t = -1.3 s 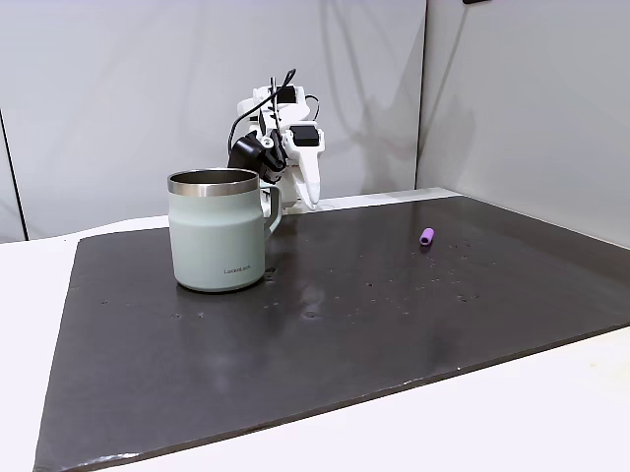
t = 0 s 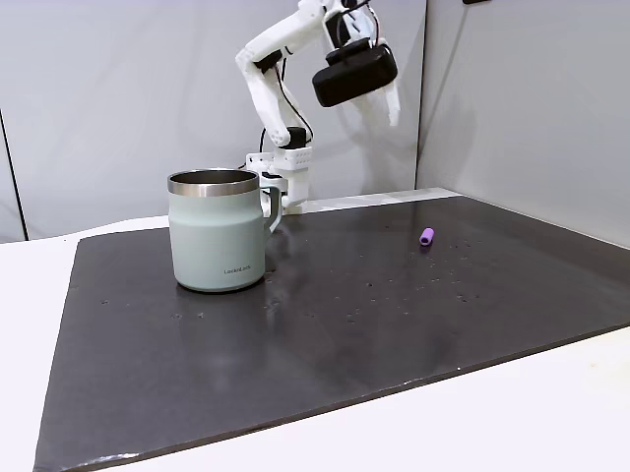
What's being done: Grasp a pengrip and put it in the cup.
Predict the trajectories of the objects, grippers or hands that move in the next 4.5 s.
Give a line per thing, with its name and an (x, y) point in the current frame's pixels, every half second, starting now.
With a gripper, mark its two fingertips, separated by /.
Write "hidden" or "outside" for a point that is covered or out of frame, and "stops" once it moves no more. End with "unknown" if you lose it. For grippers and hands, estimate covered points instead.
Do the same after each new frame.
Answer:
purple pen grip: (426, 236) (426, 236) (426, 236) (426, 236) (426, 236) (422, 236) (414, 232) (372, 198) (308, 145) (244, 92)
white robot gripper: (373, 130)/(394, 125) (392, 151)/(421, 151) (405, 181)/(436, 182) (412, 210)/(445, 210) (406, 229)/(439, 227) (405, 241)/(432, 238) (404, 239)/(423, 237) (362, 203)/(377, 201) (293, 149)/(309, 144) (224, 94)/(240, 88)

